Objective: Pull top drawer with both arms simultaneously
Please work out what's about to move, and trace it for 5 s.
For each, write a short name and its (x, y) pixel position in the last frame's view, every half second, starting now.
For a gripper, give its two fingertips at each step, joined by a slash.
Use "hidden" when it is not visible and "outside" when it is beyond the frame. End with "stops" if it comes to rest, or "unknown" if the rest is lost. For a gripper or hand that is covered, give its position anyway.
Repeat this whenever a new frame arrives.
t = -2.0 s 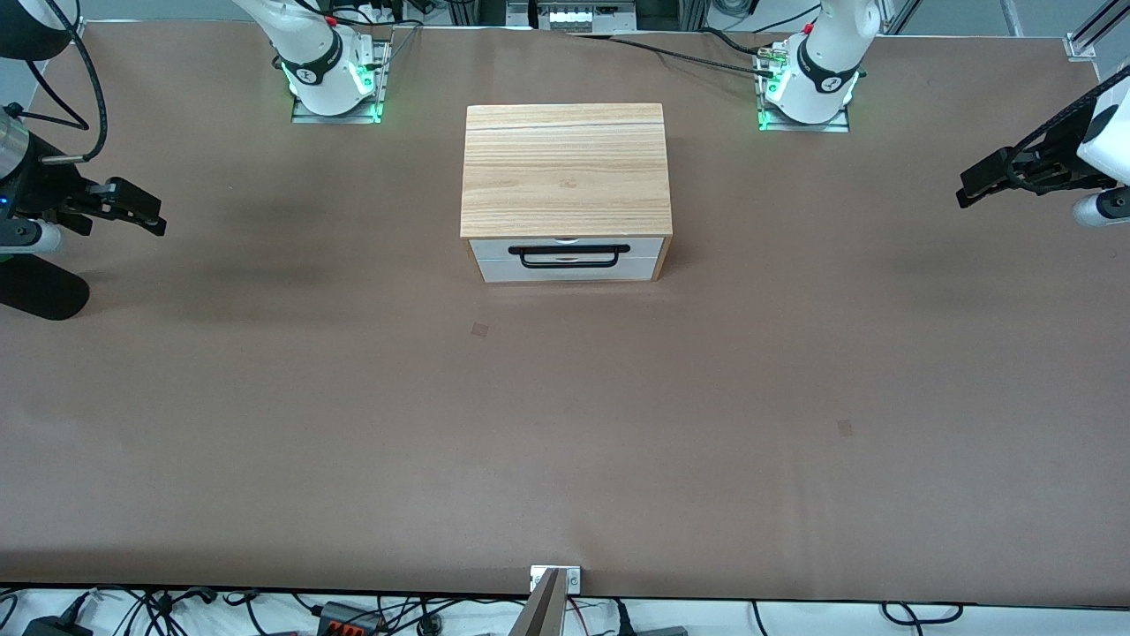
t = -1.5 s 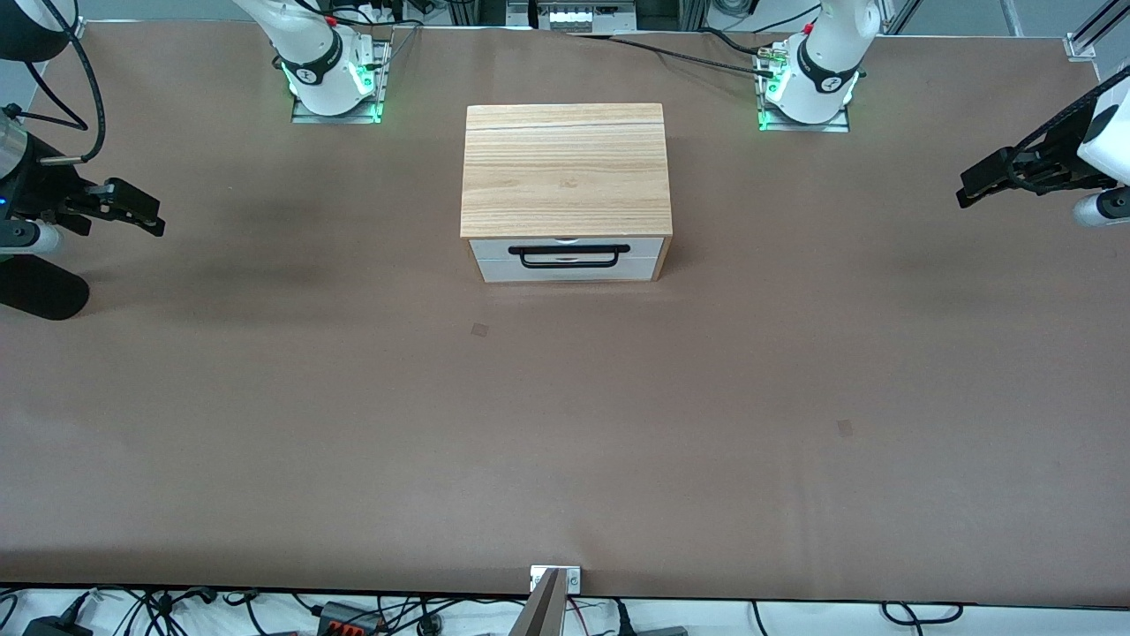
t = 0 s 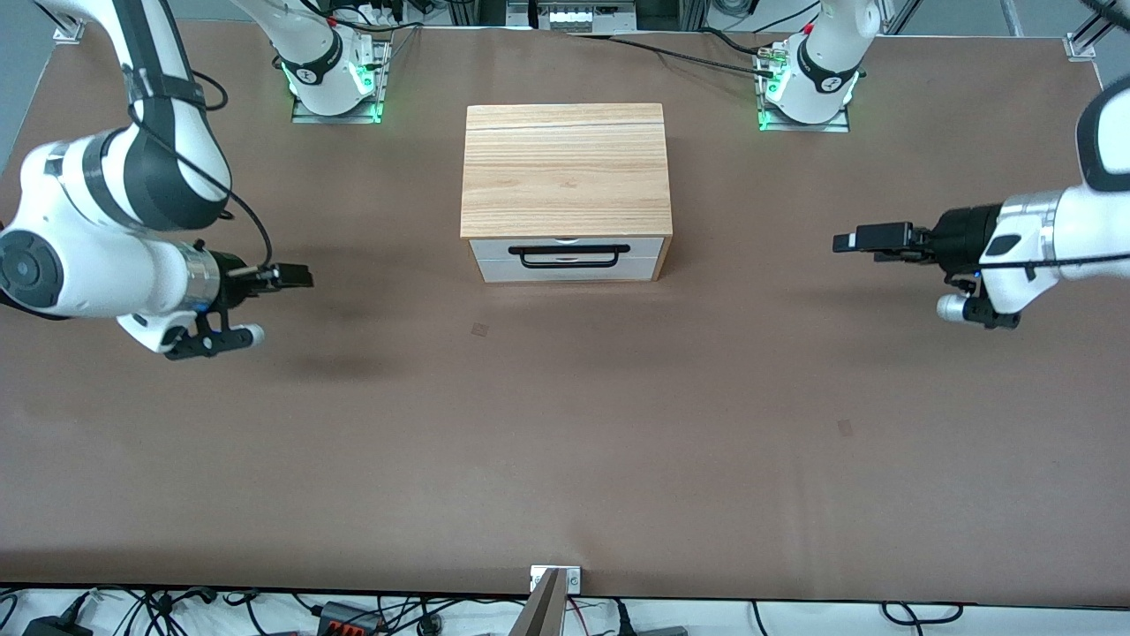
robot's left gripper: (835, 244)/(872, 255) (843, 267)/(858, 290) (754, 297)/(759, 322) (692, 287)/(686, 308) (645, 273)/(639, 291) (627, 262)/(620, 277) (613, 259)/(609, 268) (611, 262)/(609, 267) (610, 262)/(609, 266) (610, 264)/(609, 267) (611, 277)/(610, 280)
robot's right gripper: (259, 289)/(308, 280) (348, 310)/(376, 296) (419, 310)/(423, 292) (496, 296)/(491, 277) (525, 275)/(523, 255) (542, 263)/(540, 247) (544, 258)/(543, 252) (545, 257)/(544, 253) (545, 257)/(544, 253) (545, 260)/(545, 256) (548, 273)/(547, 268)

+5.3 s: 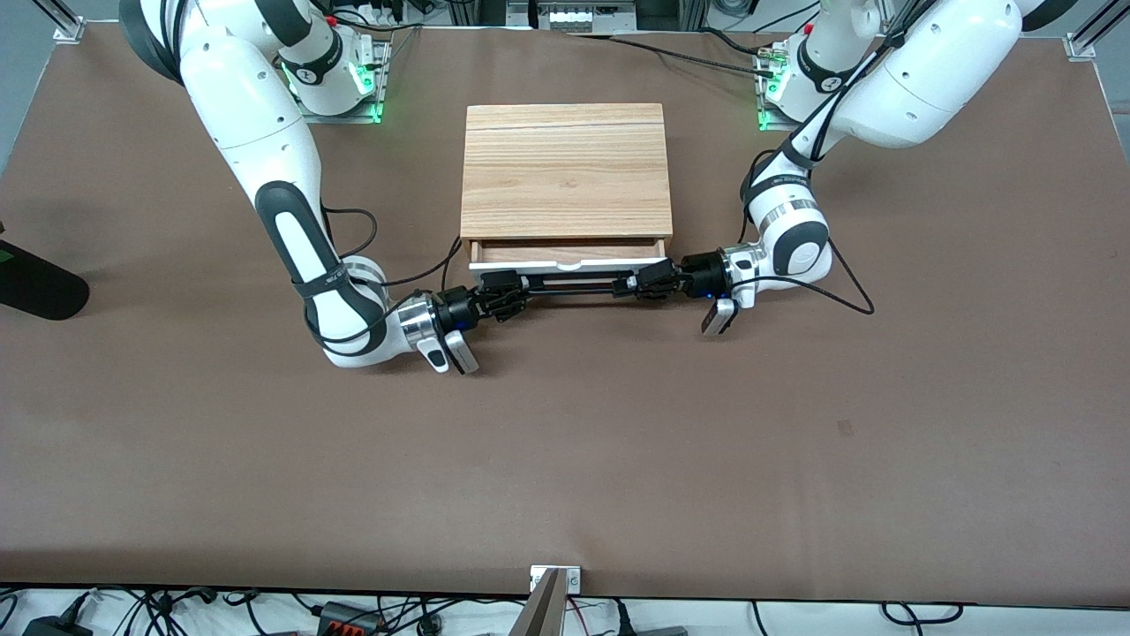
white-fronted wooden drawer with black handle: (567, 212) (567, 230) (567, 244) stops
robot's left gripper: (612, 290)/(612, 294) (613, 308)/(614, 312) (614, 319)/(614, 323) (615, 321)/(616, 327) (624, 321)/(626, 339) (664, 338)/(672, 357) (747, 321)/(774, 345) (846, 293)/(889, 315) (924, 246)/(979, 268) (922, 238)/(983, 258) (964, 248)/(1036, 253)
robot's right gripper: (548, 286)/(547, 282) (549, 305)/(548, 301) (549, 318)/(548, 313) (535, 345)/(533, 330) (518, 371)/(514, 349) (434, 377)/(445, 354) (361, 359)/(385, 350) (281, 325)/(324, 327) (146, 278)/(211, 282) (56, 276)/(118, 288) (72, 263)/(135, 270)

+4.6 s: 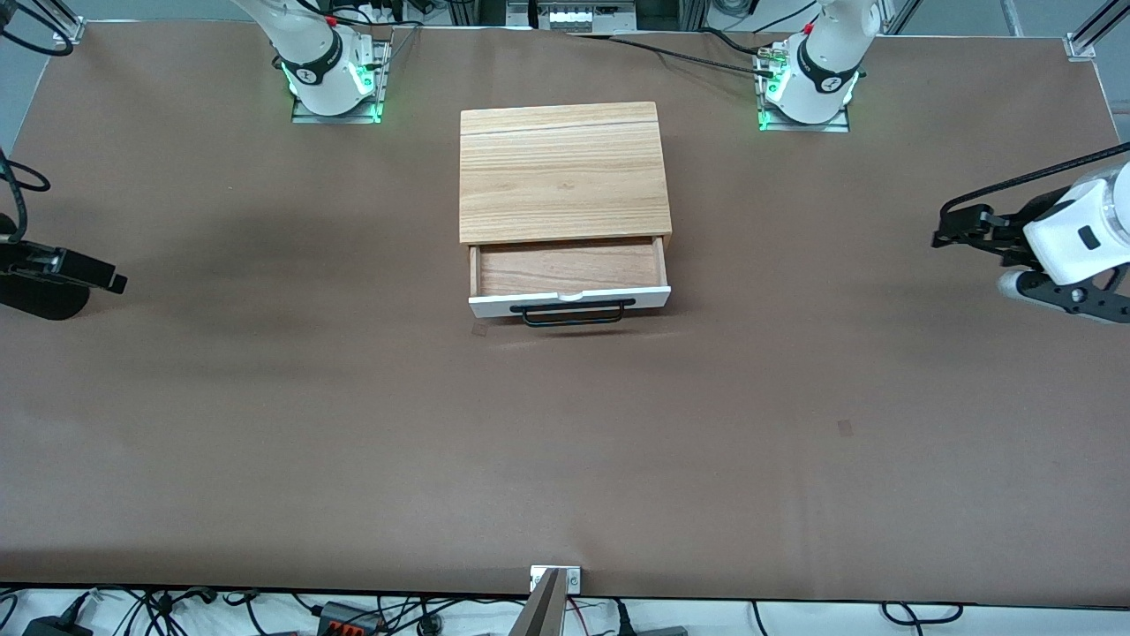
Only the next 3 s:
robot's left gripper: (935, 240)/(999, 258) (965, 256)/(1038, 258) (958, 241)/(1031, 238) (972, 242)/(1046, 238) (960, 236)/(1023, 232) (944, 234)/(1007, 232) (946, 233)/(1009, 230)
robot's right gripper: (58, 273)/(120, 285) (78, 259)/(140, 266) (83, 228)/(147, 234) stops

